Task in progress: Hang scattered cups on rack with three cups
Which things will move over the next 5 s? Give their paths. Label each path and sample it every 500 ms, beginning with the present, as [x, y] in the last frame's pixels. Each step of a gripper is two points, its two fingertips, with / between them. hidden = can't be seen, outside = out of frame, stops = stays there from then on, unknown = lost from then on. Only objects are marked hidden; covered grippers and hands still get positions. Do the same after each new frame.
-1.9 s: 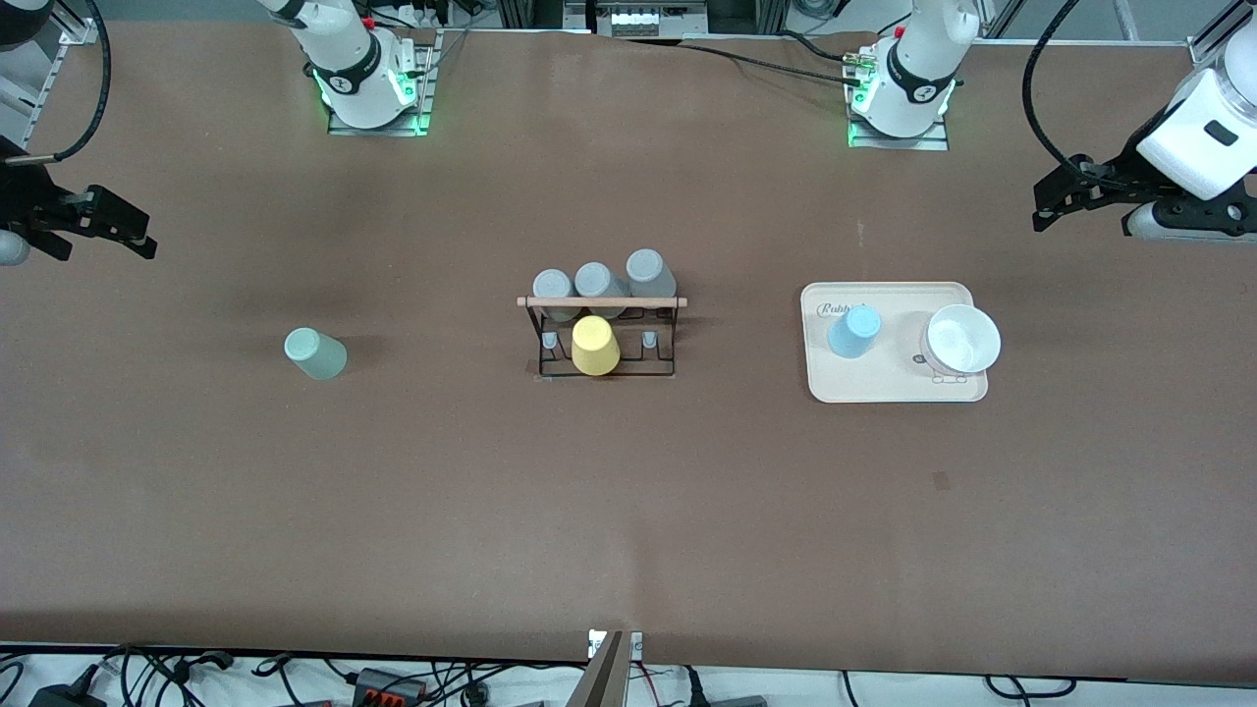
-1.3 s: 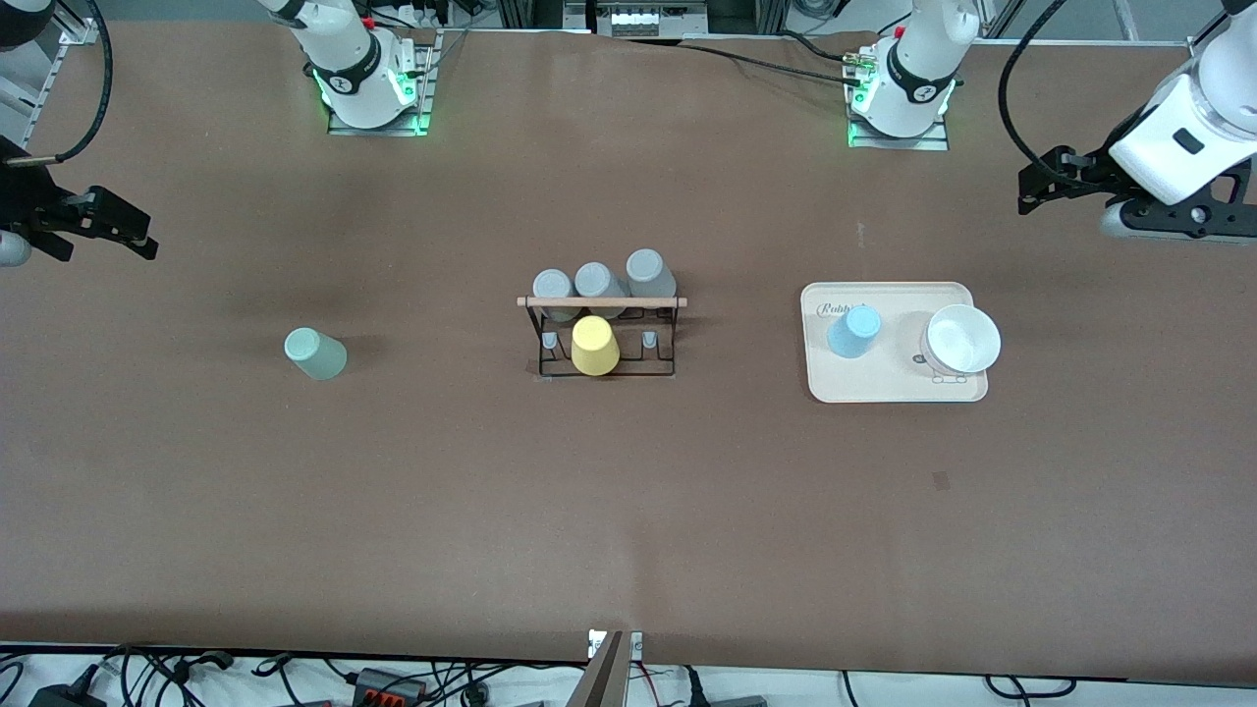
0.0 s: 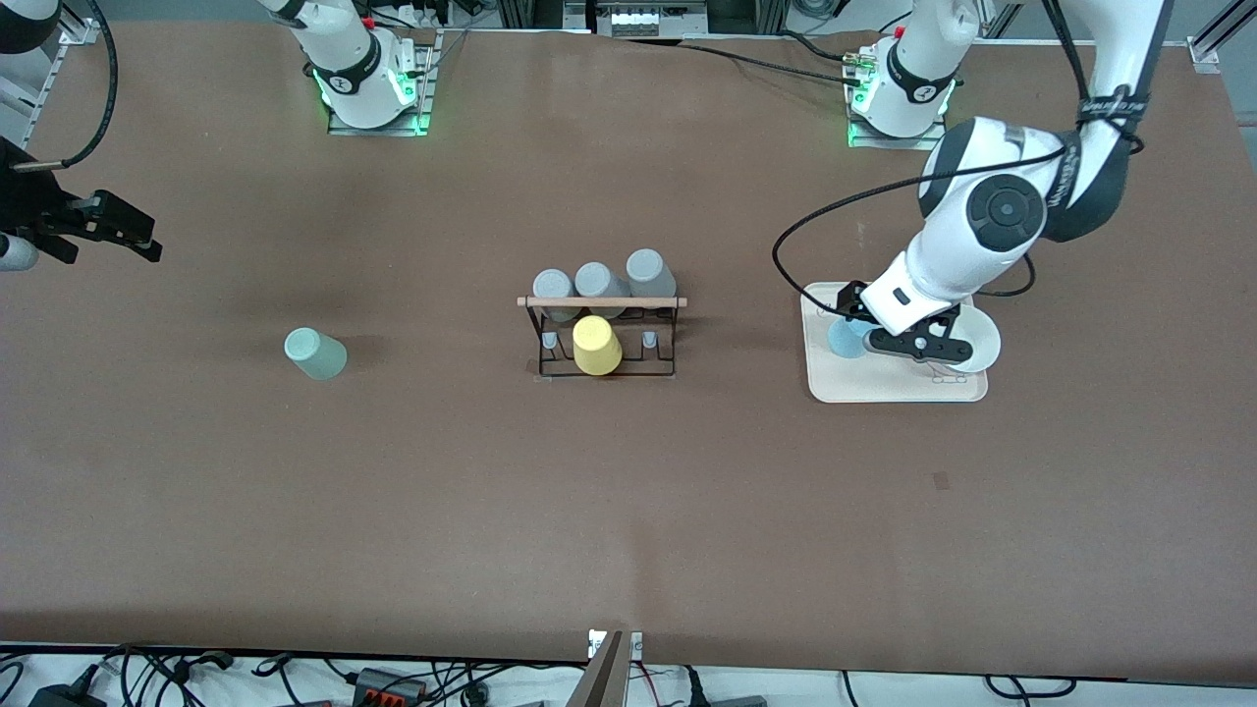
light blue cup: [852, 330] [852, 330] [852, 330] [850, 337] [823, 344] [765, 348] [676, 350] [650, 345] stops
robot's left gripper: [849, 316]/[908, 324] [837, 318]/[890, 326] [830, 324]/[881, 332] [834, 330]/[870, 335] [842, 337]/[881, 343] [772, 337]/[818, 346] [656, 340]/[701, 342] [626, 334]/[670, 335] stops
robot's right gripper: [77, 256]/[154, 255] [78, 256]/[155, 256] [82, 258]/[158, 257] [90, 269]/[165, 268] [153, 298]/[222, 294] [150, 307]/[219, 304] [185, 329]/[252, 323] [198, 331]/[265, 323] [202, 327]/[267, 323] [221, 323]/[284, 319] [240, 324]/[299, 321]

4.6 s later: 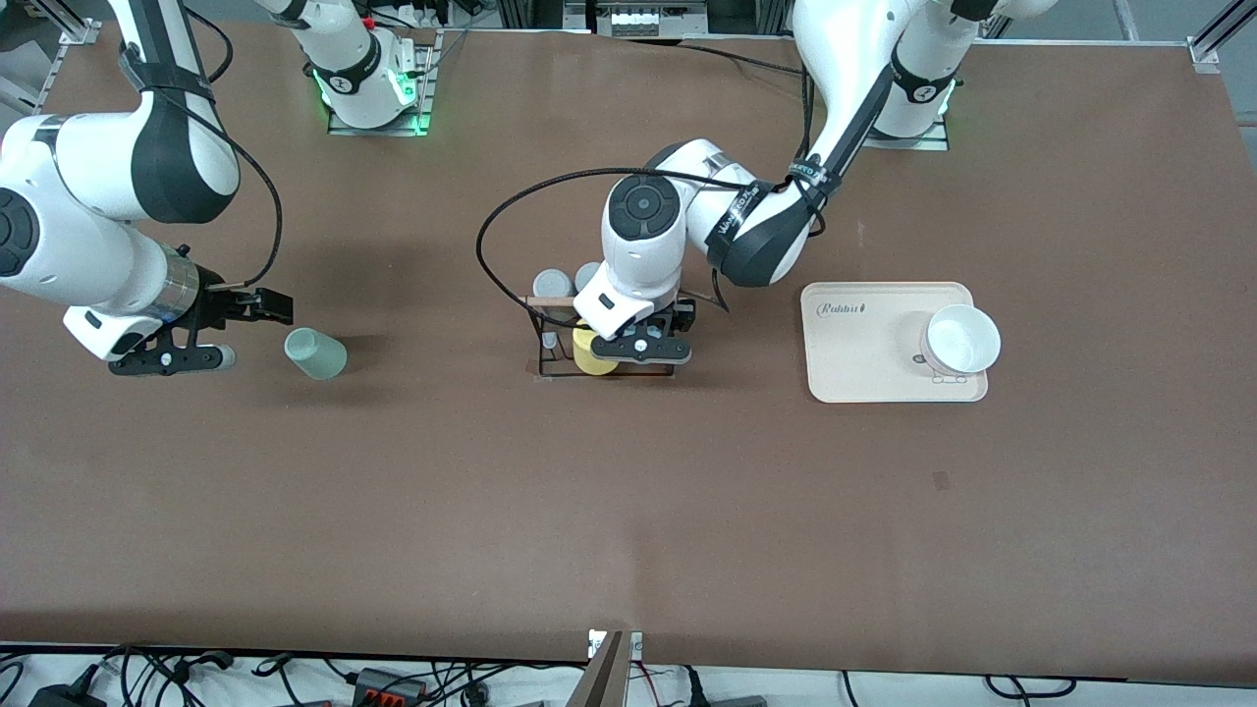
mint green cup: [314, 353] [314, 353] [314, 353] [314, 353] [315, 353] [317, 353] [318, 353] [308, 360] [345, 362] [422, 357] [502, 345]
robot's left gripper: [621, 331]/[662, 333] [620, 333]/[661, 335] [612, 330]/[669, 333] [665, 308]/[732, 311] [833, 300]/[910, 305] [943, 262]/[1024, 269] [1009, 268]/[1088, 276] [1040, 241]/[1123, 248] [1029, 245]/[1112, 253] stops
robot's right gripper: [224, 322]/[285, 318] [243, 326]/[301, 323] [255, 337]/[310, 337] [269, 343]/[321, 348] [278, 342]/[328, 348] [282, 344]/[332, 351] [290, 348]/[329, 354] [281, 355]/[317, 359] [302, 359]/[345, 359] [405, 343]/[449, 349] [481, 327]/[523, 333]

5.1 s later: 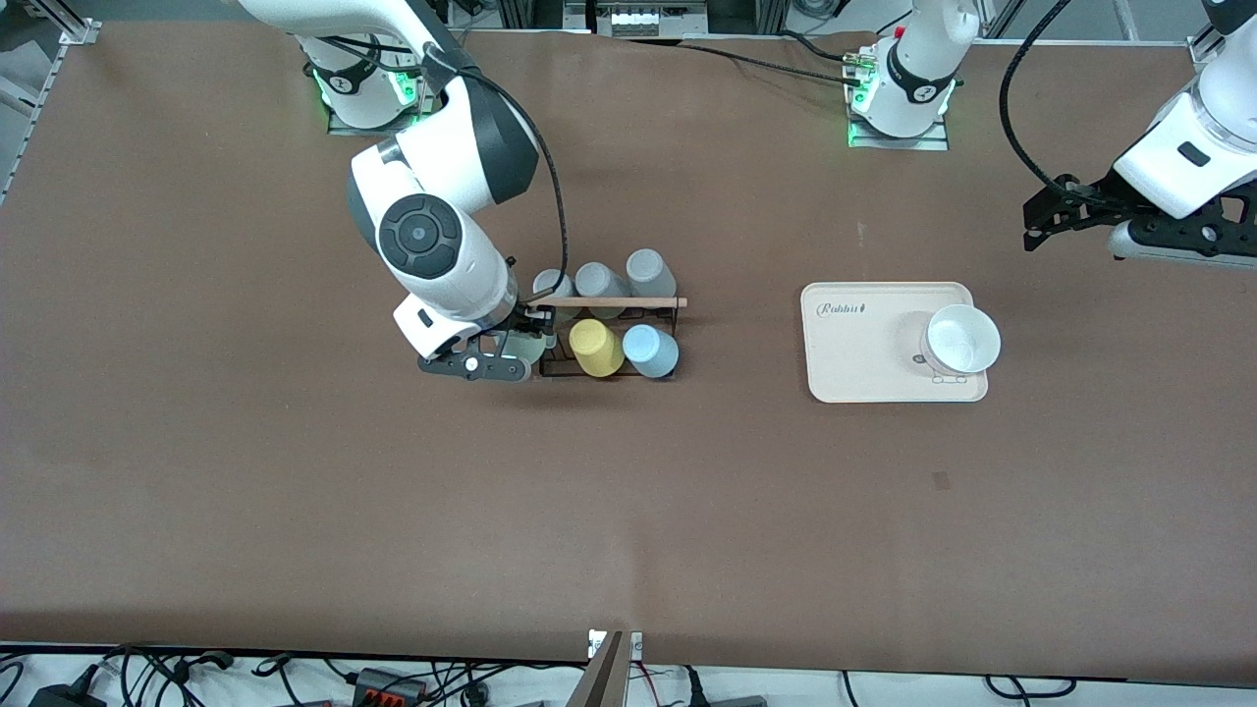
mint green cup: [524, 342] [532, 343] [539, 344] [546, 346] stops
robot's right gripper: [490, 328]/[533, 332] [503, 325]/[546, 329] [512, 327]/[554, 331] [519, 333]/[559, 337] [521, 336]/[560, 340] [519, 337]/[565, 342] [509, 344]/[568, 350] [471, 354]/[533, 364] [365, 382]/[428, 397] [234, 379]/[306, 390] [82, 372]/[162, 373]

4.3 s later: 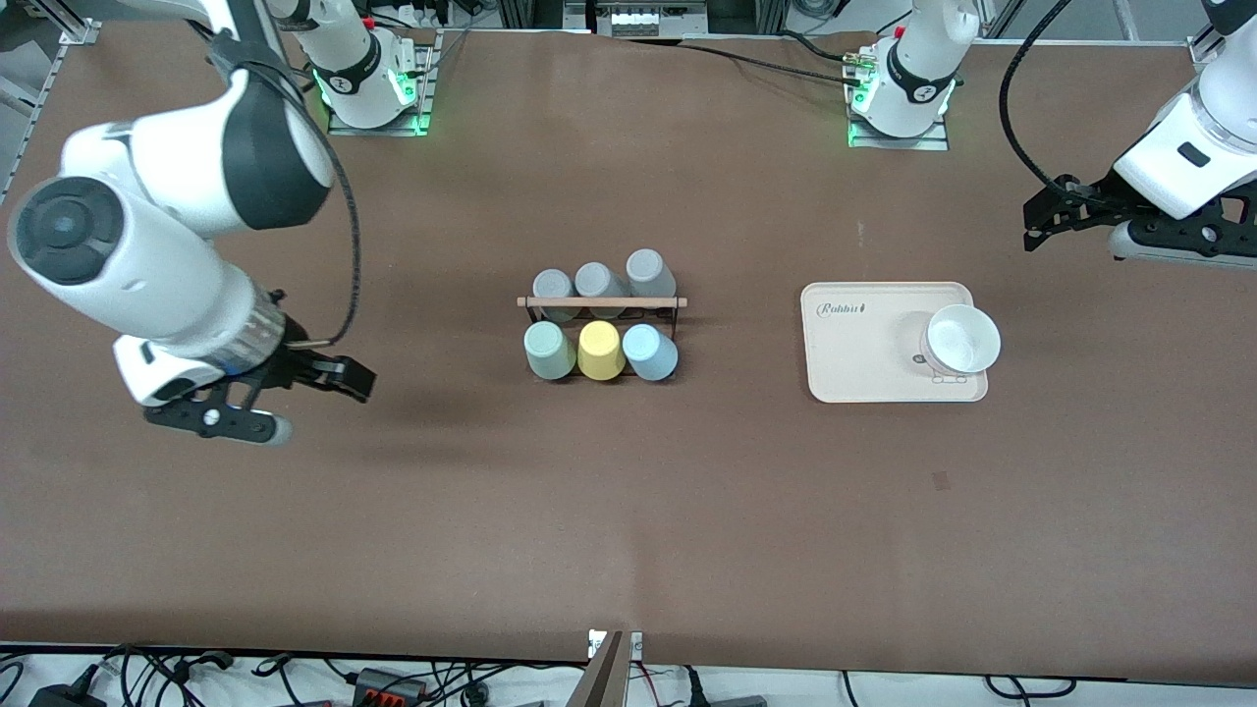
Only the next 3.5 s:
robot's right gripper: [291, 382]/[359, 394] [141, 378]/[216, 384] [66, 348]/[147, 347] [97, 308]/[171, 308] [102, 290]/[175, 289] [96, 286]/[171, 285] [86, 281]/[161, 282] [89, 275]/[164, 275]

